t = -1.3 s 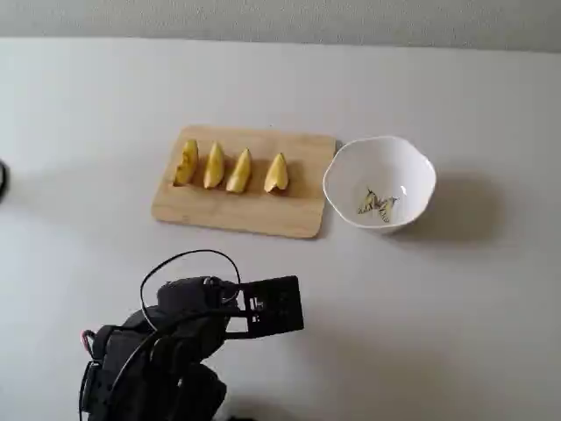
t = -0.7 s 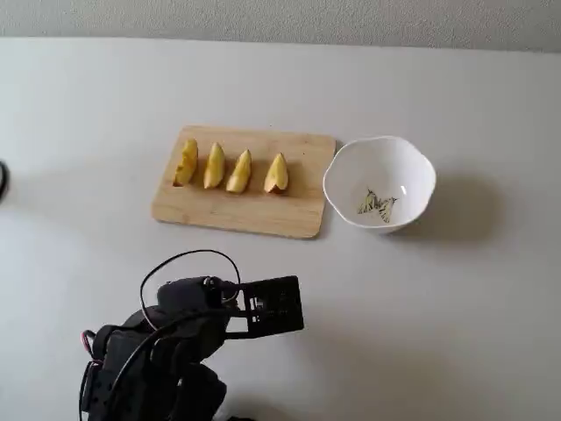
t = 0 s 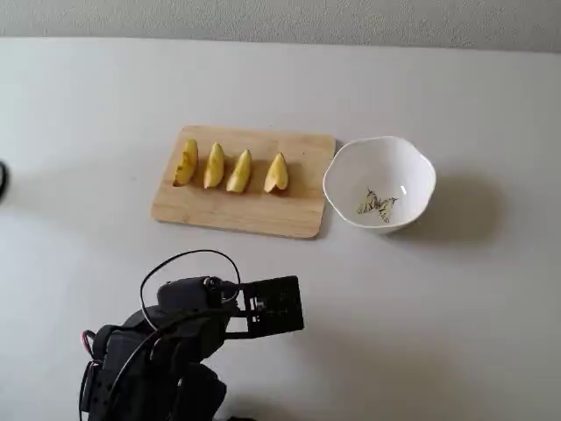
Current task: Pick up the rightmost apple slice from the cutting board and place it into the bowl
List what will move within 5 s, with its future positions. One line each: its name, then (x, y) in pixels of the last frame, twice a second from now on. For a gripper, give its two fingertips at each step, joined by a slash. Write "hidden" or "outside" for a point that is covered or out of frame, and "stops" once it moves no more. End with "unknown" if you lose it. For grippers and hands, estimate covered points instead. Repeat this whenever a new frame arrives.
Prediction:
yellow apple slice: (277, 174) (277, 174) (277, 174) (277, 174) (277, 174) (277, 174) (279, 177) (280, 185) (277, 193) (273, 200) (273, 200)
black robot gripper: (213, 328)/(210, 319) (209, 324)/(205, 316) (209, 313)/(203, 307) (230, 266)/(218, 263) (268, 210)/(246, 204) (306, 193)/(267, 184) (305, 187)/(268, 178) (296, 183)/(265, 175) (293, 177)/(262, 168) (293, 174)/(258, 163) (292, 199)/(262, 181)

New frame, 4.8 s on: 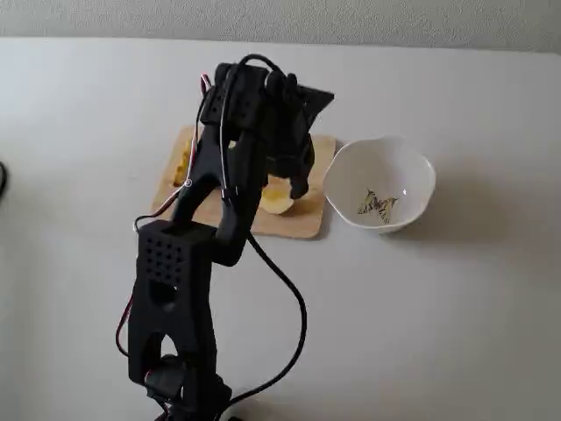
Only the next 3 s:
yellow apple slice: (274, 200) (272, 201) (272, 205) (274, 210) (275, 203) (285, 169) (371, 184)
black robot gripper: (295, 197)/(261, 183) (286, 202)/(262, 178) (277, 219)/(275, 191) (268, 228)/(280, 199) (271, 214)/(280, 191) (281, 182)/(289, 157) (365, 200)/(373, 176)

